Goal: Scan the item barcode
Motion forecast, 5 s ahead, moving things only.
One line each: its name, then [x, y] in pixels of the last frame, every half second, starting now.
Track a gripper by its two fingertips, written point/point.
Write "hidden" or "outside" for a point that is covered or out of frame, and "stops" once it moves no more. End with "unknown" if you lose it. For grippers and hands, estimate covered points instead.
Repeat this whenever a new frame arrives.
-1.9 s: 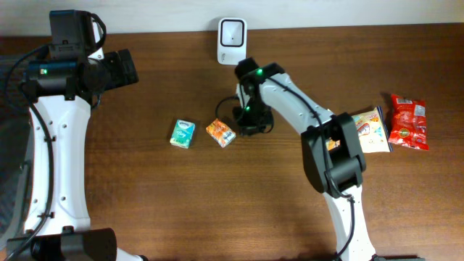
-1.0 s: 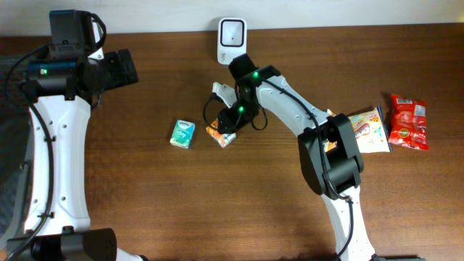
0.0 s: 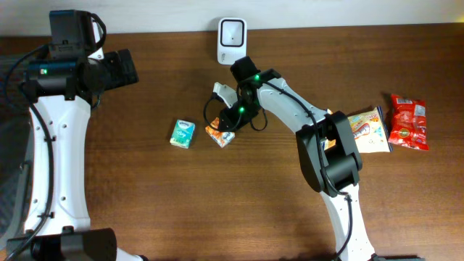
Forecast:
small orange tissue pack: [220, 133] [220, 135] [225, 112] [234, 71] [236, 21] hidden hidden hidden hidden [223, 55] [299, 99]
right gripper: [225, 132]/[218, 125] [227, 133]/[220, 128] [230, 111]/[227, 107] [239, 70]/[236, 66] [238, 18]/[235, 13] [227, 13]/[220, 11] [231, 22]/[223, 20] [235, 31]/[227, 29] [235, 42]/[227, 40] [228, 58]/[222, 51] [302, 97]/[294, 94]

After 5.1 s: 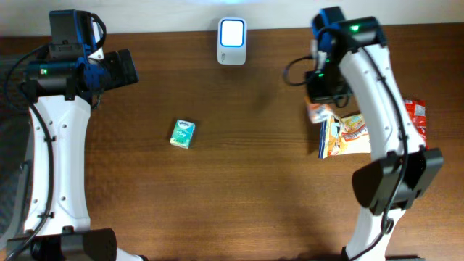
small orange tissue pack: [318, 109] [343, 106] stops
small teal tissue pack: [183, 133] [183, 133] [183, 133] [184, 135] [212, 130] [225, 127] [232, 118] [237, 111] [240, 111] [242, 112] [245, 114]
right gripper: [321, 106]/[312, 104] [347, 100]/[337, 97] [238, 109]/[228, 102] [199, 128]/[186, 121] [216, 131]/[203, 125] [211, 135]/[197, 136] [233, 128]/[226, 121] [245, 114]/[240, 106] [242, 111]/[234, 105] [233, 116]/[221, 113] [240, 108]/[228, 106]

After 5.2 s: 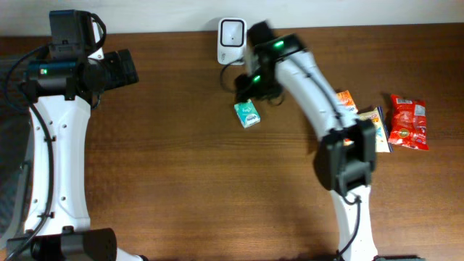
small teal tissue pack: [247, 114] [247, 114] [244, 115] [237, 99] [230, 84] [228, 47] [219, 50] [227, 16] hidden hidden hidden
right gripper: [248, 102]/[237, 99] [249, 115]/[245, 106] [250, 117]/[247, 110] [244, 103]/[241, 97] [238, 89]/[235, 84] [237, 54]/[235, 50] [228, 56]/[225, 50] [233, 21]/[228, 19] [238, 16]/[231, 15] [238, 24]/[230, 23] [237, 30]/[229, 29]

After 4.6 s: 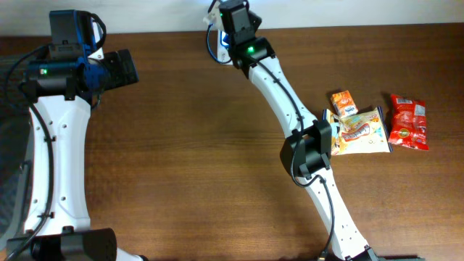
small teal tissue pack: hidden hidden hidden hidden [294, 77] [358, 118] [357, 120] [357, 120] hidden [357, 120] [357, 120]
right gripper: [238, 26]/[230, 25] [237, 32]/[229, 30] [237, 37]/[228, 36] [244, 57]/[236, 52] [298, 75]/[290, 71] [367, 111]/[358, 107] [377, 104]/[344, 95] [380, 124]/[363, 111] [387, 93]/[345, 89] [380, 128]/[333, 132] [371, 142]/[326, 149]

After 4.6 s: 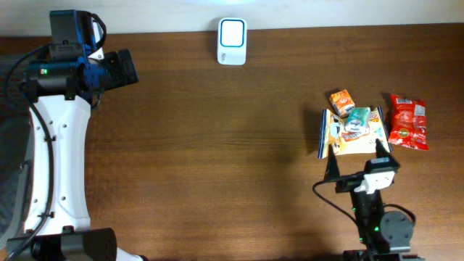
left gripper: [81, 73]/[128, 65] [81, 73]/[128, 65] [81, 73]/[128, 65] [81, 73]/[128, 65] [77, 77]/[125, 69] [81, 117]/[129, 108] [105, 160]/[149, 153] [105, 163]/[149, 157] [106, 166]/[149, 160] stops
right gripper: [378, 138]/[331, 144] [369, 143]/[324, 150] [361, 148]/[318, 156] [355, 152]/[313, 161] stops

